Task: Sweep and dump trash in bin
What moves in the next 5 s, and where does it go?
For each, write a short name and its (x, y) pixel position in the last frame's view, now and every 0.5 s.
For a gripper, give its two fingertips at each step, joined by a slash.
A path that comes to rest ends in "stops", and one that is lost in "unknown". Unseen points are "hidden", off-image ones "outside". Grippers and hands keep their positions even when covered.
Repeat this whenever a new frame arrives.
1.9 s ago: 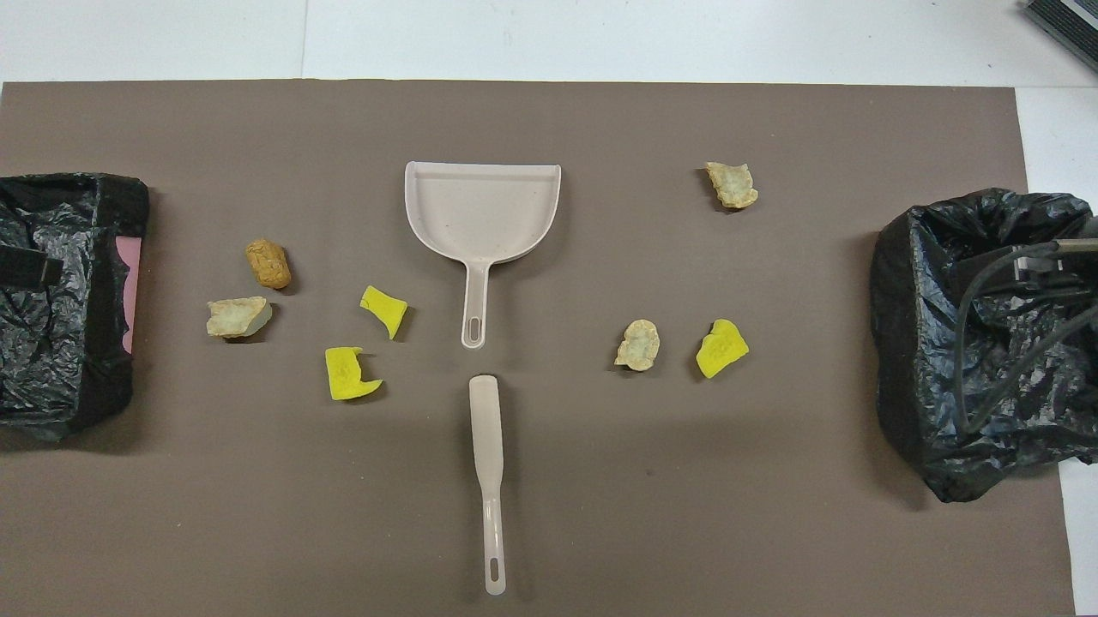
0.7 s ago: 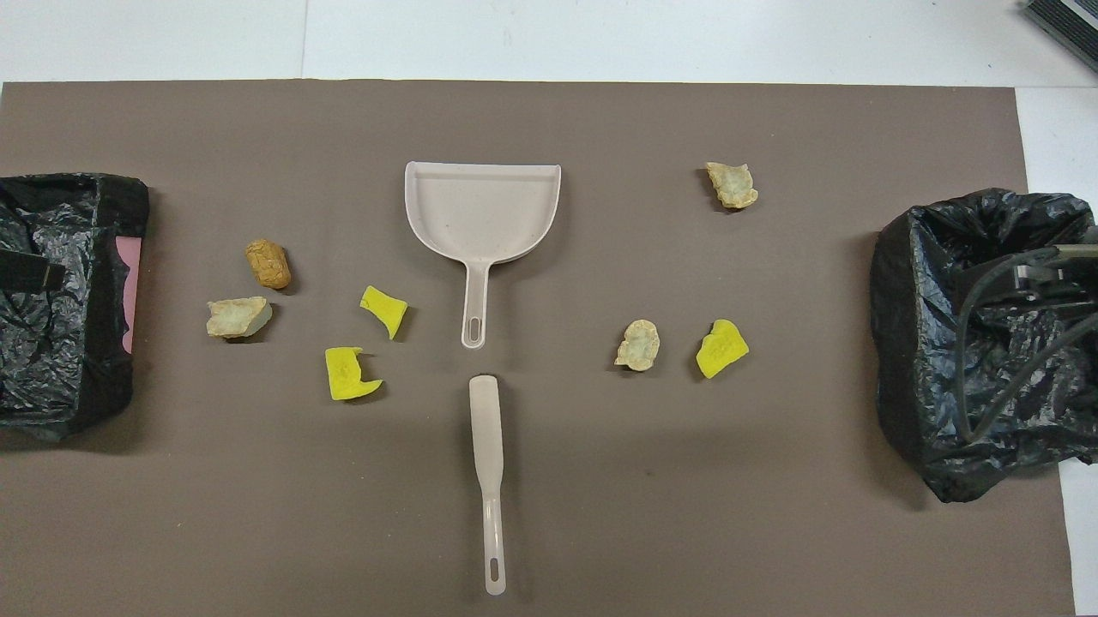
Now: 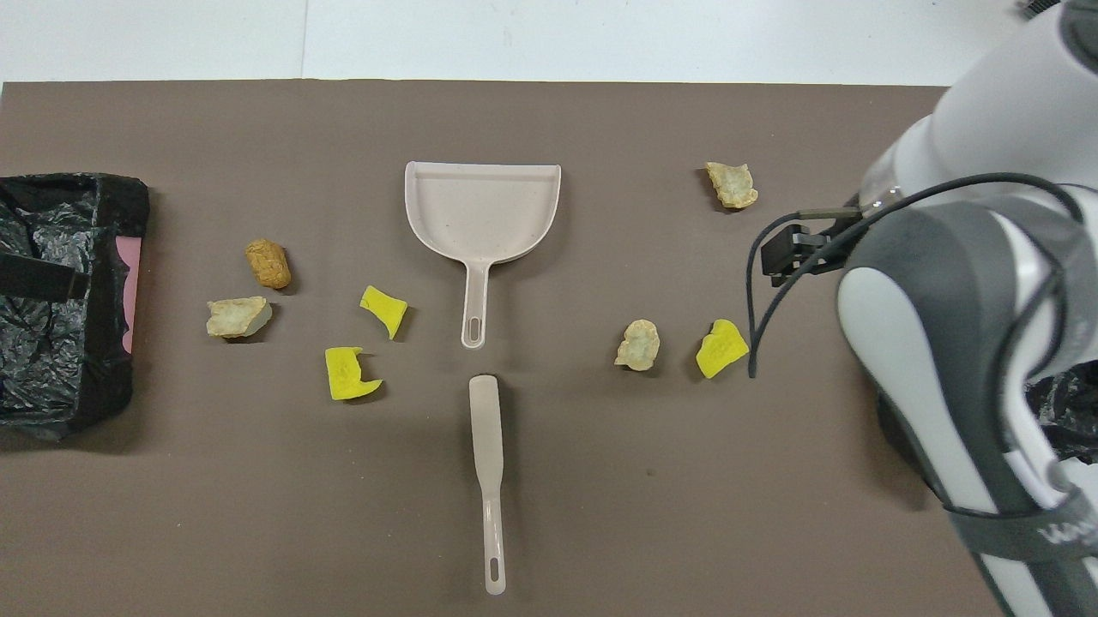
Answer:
beige dustpan: (482, 226) (482, 226) (482, 226) (482, 226) (482, 226) (486, 223) (494, 196) (537, 164) (585, 166) (552, 234) (526, 289)
beige hand brush: (489, 476) (489, 476) (489, 476) (489, 476) (489, 476) (489, 476) (489, 476) (489, 476) (479, 469) (373, 407) (288, 363)
robot's left gripper: (77, 286)/outside (242, 361)/(150, 338) (401, 438)/(322, 420) (449, 476)/(375, 458) (490, 508)/(422, 491) (510, 518)/(444, 501) (510, 521)/(450, 510) (505, 522)/(474, 516) (487, 506)/(468, 504) (367, 426)/(346, 430) (245, 386)/(224, 392)
robot's right gripper: (853, 274)/(769, 275) (703, 279)/(628, 281) (597, 300)/(528, 294) (526, 297)/(462, 287) (504, 314)/(453, 308) (490, 307)/(467, 304) (491, 280)/(469, 276) (560, 243)/(537, 241) (635, 244)/(613, 251) (639, 288)/(627, 307) (611, 340)/(605, 362)

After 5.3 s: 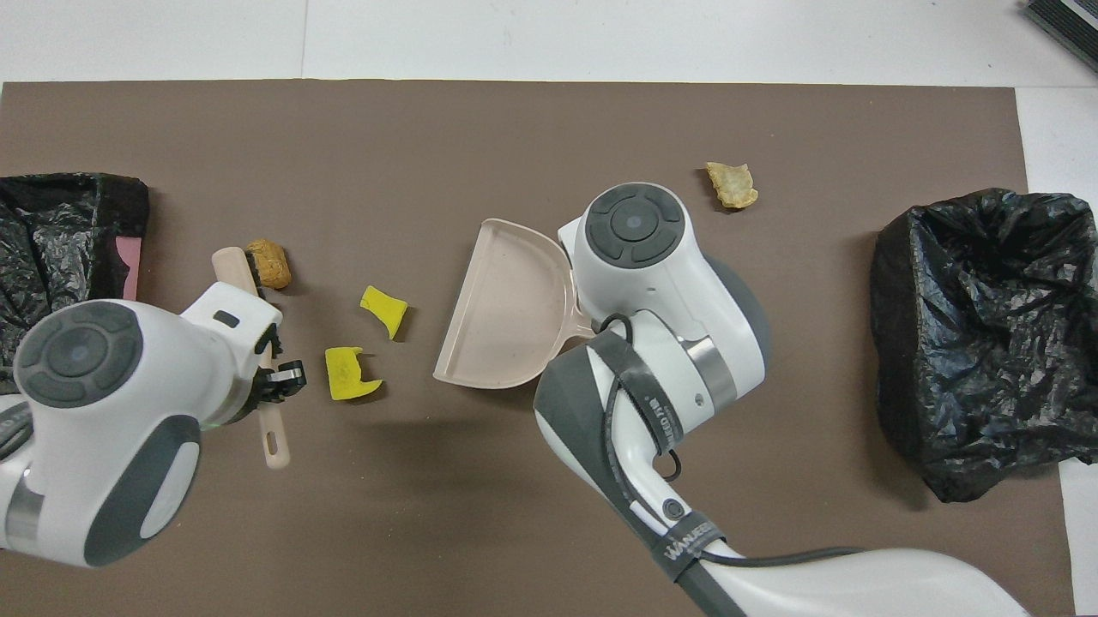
beige dustpan: (516, 312) (516, 354) (516, 358) (513, 361) (509, 362) (506, 363) (506, 363) (506, 363) (501, 368) (494, 375) (495, 375)
beige hand brush: (252, 351) (179, 360) (217, 367) (298, 363) (381, 372) (429, 383) (424, 386) (370, 428) (378, 431) (417, 412) (397, 369)
orange-brown nugget: (268, 262) (268, 262) (268, 262) (285, 258) (300, 254) stops
large beige chunk: hidden (238, 317) (265, 315) (341, 312) (429, 321) (486, 336) (503, 341) (503, 341) (497, 346) (488, 353) (488, 352)
small yellow wedge scrap: (384, 310) (384, 310) (384, 310) (407, 313) (465, 331) (516, 355) (528, 362) (528, 363) (525, 370) (521, 380) (522, 379)
L-shaped yellow scrap: (350, 374) (350, 374) (350, 374) (363, 379) (374, 384) hidden (408, 401) (408, 401) (432, 401) (466, 401) (479, 398)
robot's left gripper: (194, 384)/(173, 390) (194, 395)/(174, 401) (222, 405)/(203, 408) (310, 398)/(292, 400) (386, 406)/(368, 406) (451, 423)/(433, 420) (412, 430)/(393, 433) (379, 461)/(360, 468) (393, 472)/(375, 480) (438, 445)/(420, 449) (434, 413)/(415, 418)
robot's right gripper: (608, 349)/(604, 371) (615, 356)/(611, 378) (616, 358)/(612, 380) (612, 360)/(608, 383) (607, 362)/(603, 384) (607, 362)/(603, 384) (607, 362)/(603, 384) (607, 361)/(604, 383) (607, 359)/(606, 381) (592, 364)/(591, 387) (595, 361)/(594, 384)

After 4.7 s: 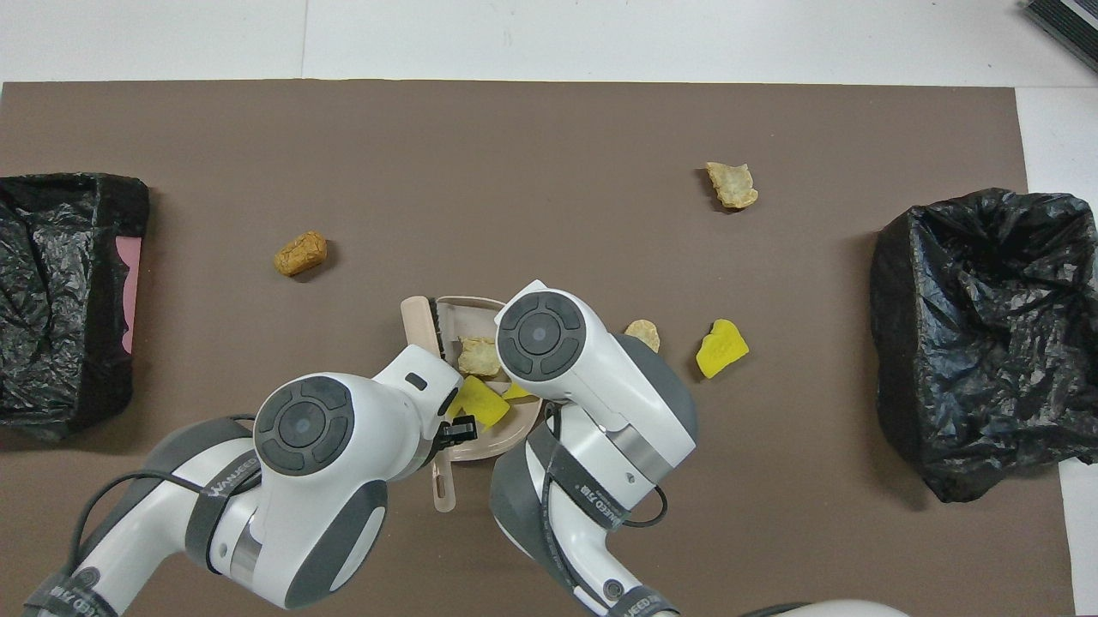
beige dustpan: (492, 377) (496, 374) (496, 374) (496, 374) (499, 372) (501, 364) (502, 354) (503, 344) (523, 326) (634, 287) (774, 261)
beige hand brush: (431, 399) (365, 345) (239, 269) (254, 286) (311, 316) (356, 338) (377, 351) (398, 363) (403, 376) (446, 440) (484, 504)
orange-brown nugget: (300, 254) (300, 254) (300, 254) (312, 256) (369, 281) (417, 301) (440, 308) (463, 315) (480, 297) (586, 258) (723, 232)
large beige chunk: (486, 355) (489, 350) (489, 350) (489, 350) (492, 348) (496, 344) (500, 340) (504, 336) (523, 317) (633, 279) (771, 253)
small yellow wedge scrap: (520, 382) (523, 377) (523, 377) (523, 377) (527, 374) (530, 370) (530, 367) (530, 363) (549, 346) (662, 308) (802, 283)
L-shaped yellow scrap: (477, 401) (480, 396) (480, 396) (480, 396) (484, 393) (484, 388) (481, 382) (479, 377) (496, 360) (608, 325) (748, 301)
robot's left gripper: (448, 434)/(430, 438) (377, 381)/(357, 385) (237, 313)/(217, 311) (228, 319)/(211, 312) (319, 363)/(304, 354) (409, 414)/(394, 406) (419, 415)/(401, 411) (407, 402)/(388, 403) (420, 423)/(401, 425) (460, 485)/(441, 487) (503, 566)/(484, 568)
robot's right gripper: (592, 364)/(592, 387) (596, 360)/(595, 383) (596, 360)/(595, 383) (596, 360)/(595, 383) (601, 357)/(599, 380) (617, 349)/(615, 372) (608, 347)/(606, 369) (604, 339)/(602, 360) (652, 301)/(652, 324) (761, 263)/(762, 286) (925, 242)/(927, 266)

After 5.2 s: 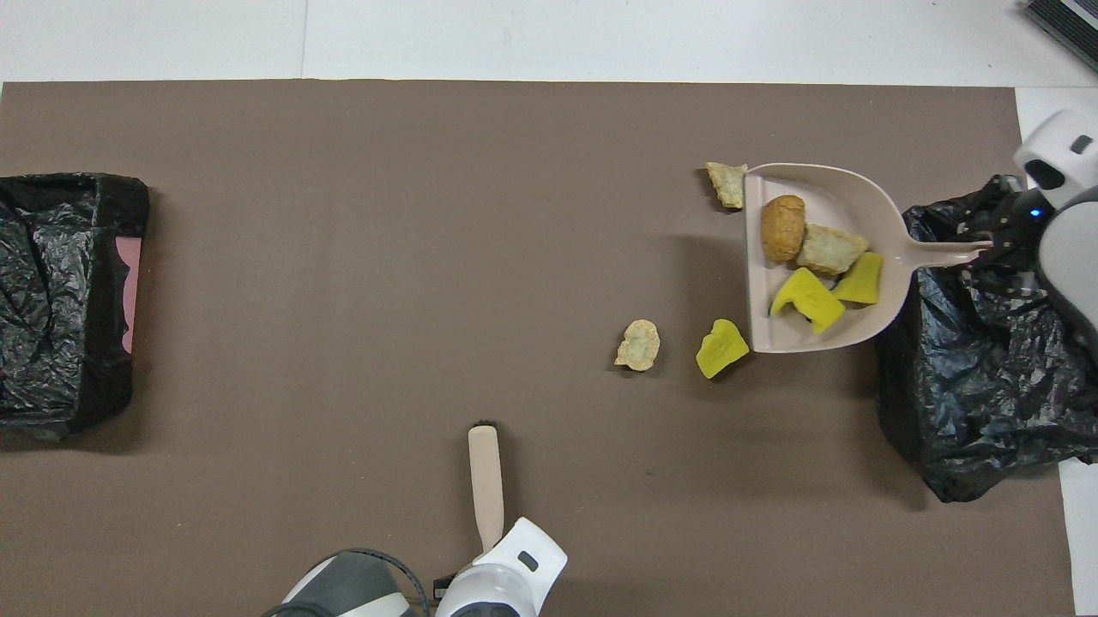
beige dustpan: (835, 257) (1035, 307) (1072, 345) (1083, 369) (1091, 375) hidden (1005, 319) (866, 290) (733, 270) (649, 267) (565, 264)
orange-brown nugget: (782, 228) (992, 272) (1033, 301) (1009, 316) (1021, 318) (1029, 320) hidden (1031, 320) hidden hidden hidden
large beige chunk: (830, 249) (1043, 294) (1080, 329) (1059, 354) (1053, 359) (1064, 362) hidden (1064, 362) hidden hidden hidden
small yellow wedge scrap: (861, 279) (1062, 315) hidden (1083, 398) (1073, 411) (1076, 418) (1071, 422) (1071, 422) hidden hidden hidden
L-shaped yellow scrap: (806, 298) (1020, 344) (1053, 374) (1011, 391) (1010, 393) (1026, 401) hidden (1026, 401) hidden hidden hidden
robot's left gripper: (505, 574)/(486, 575) (517, 555)/(457, 555) (465, 441)/(390, 433) (338, 343)/(245, 329) (160, 315)/(50, 295) (96, 314)/outside (53, 313)/outside stops
robot's right gripper: (1026, 253)/(1029, 278) outside outside outside outside outside outside (999, 318)/(988, 344) (811, 331)/(793, 348) (643, 331)/(622, 341) (547, 359)/(524, 361)

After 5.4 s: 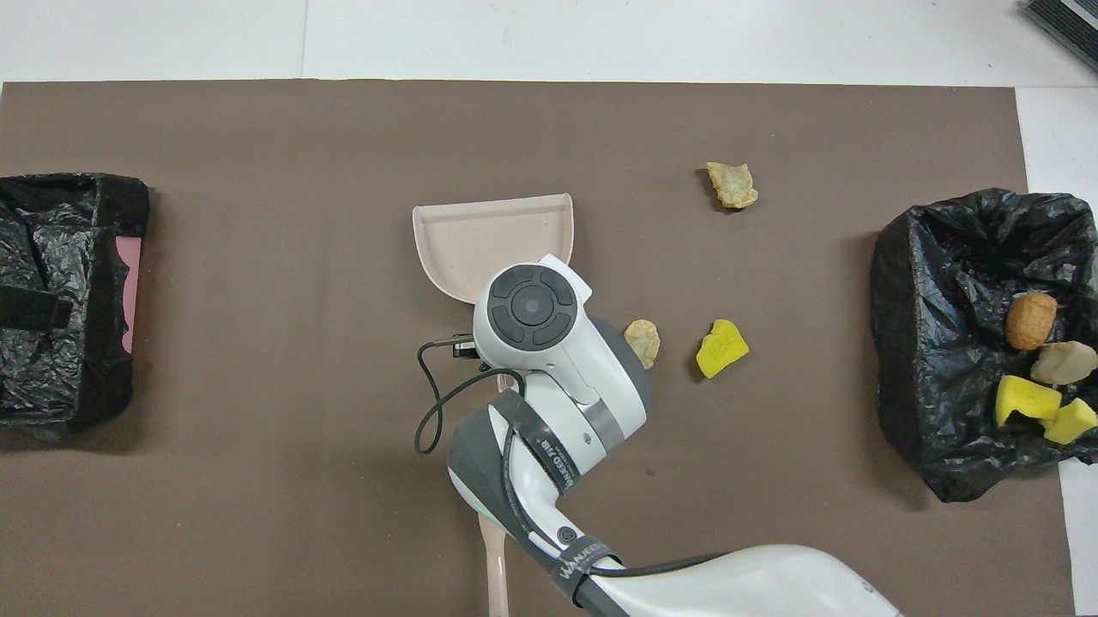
beige dustpan: (498, 262) (499, 260) (499, 260) (499, 260) (499, 260) (499, 260) (499, 260) (499, 261) (498, 262) (484, 250) (454, 264)
beige hand brush: (492, 528) (492, 528) (492, 528) (492, 528) (492, 528) (494, 527) (509, 518) (602, 448) (698, 363) (793, 266) (800, 212)
robot's left gripper: (56, 313)/outside (56, 313)/outside (56, 313)/outside (64, 315)/outside (253, 284)/(159, 257) (436, 290)/(360, 275) (518, 296)/(451, 293) (527, 324)/(464, 321) (518, 328)/(474, 326) (497, 320)/(476, 319) (414, 330)/(393, 321)
robot's right gripper: (514, 346)/(492, 347) (534, 331)/(475, 331) (531, 392)/(465, 397) (522, 505)/(455, 515) (531, 574)/(469, 579) (524, 582)/(490, 585) (520, 568)/(501, 567) (611, 511)/(591, 507) (708, 412)/(688, 411) (821, 309)/(800, 314) (838, 234)/(821, 243)

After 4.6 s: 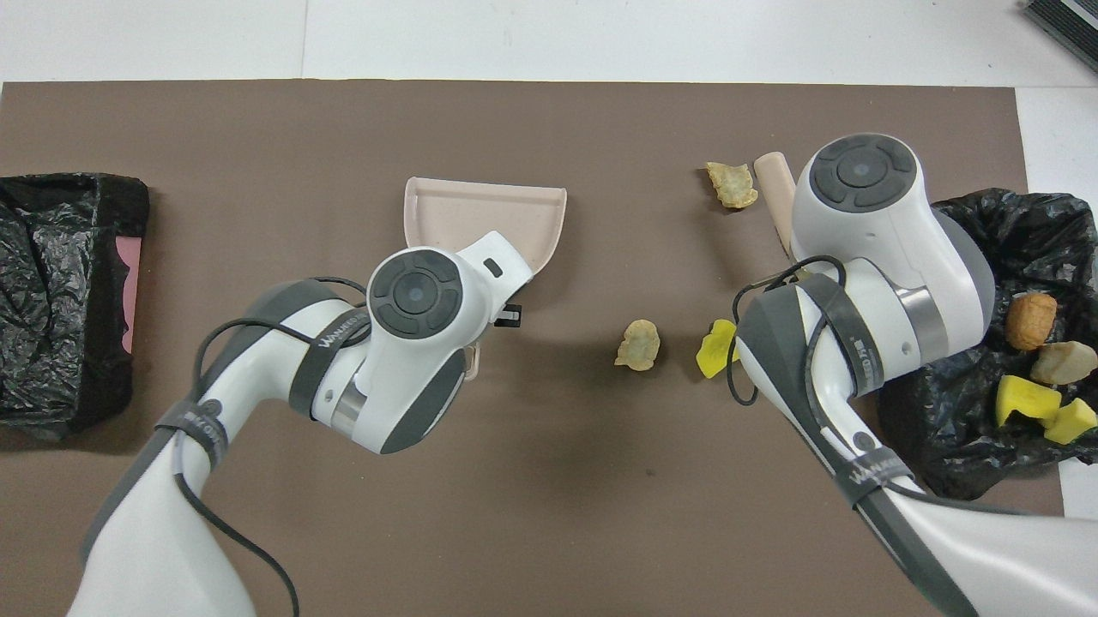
beige dustpan: (482, 249) (450, 266) (446, 282) (456, 300) (471, 323) (475, 333) stops
beige hand brush: (805, 254) (800, 205) (754, 236) (683, 288) (610, 331) (601, 352) (687, 347) (766, 370) (739, 404) (637, 408) (536, 411)
jagged tan chunk: (733, 185) (733, 185) (704, 211) (632, 262) (552, 310) (513, 337) (515, 338) (513, 339) (505, 342) (485, 349) (466, 356)
small rounded cream chunk: (638, 344) (638, 344) (638, 344) hidden hidden hidden (638, 344) (638, 344) (614, 341) (551, 331) (488, 321)
broad yellow scrap: (721, 348) (721, 348) hidden hidden hidden hidden hidden (721, 348) (686, 333) (600, 297) (513, 260)
robot's left gripper: (488, 316)/(467, 315) (410, 333)/(390, 322) (374, 335)/(359, 318) (398, 348)/(384, 331) (397, 360)/(389, 340) (396, 365)/(390, 345) stops
robot's right gripper: (829, 299)/(809, 305) (835, 234)/(818, 243) (800, 260)/(785, 271) (720, 314)/(705, 324) (637, 373)/(622, 382) (602, 400)/(586, 407) (717, 386)/(698, 390) (798, 405)/(779, 405) (763, 457)/(745, 456) (667, 448)/(649, 448) (555, 457)/(537, 460)

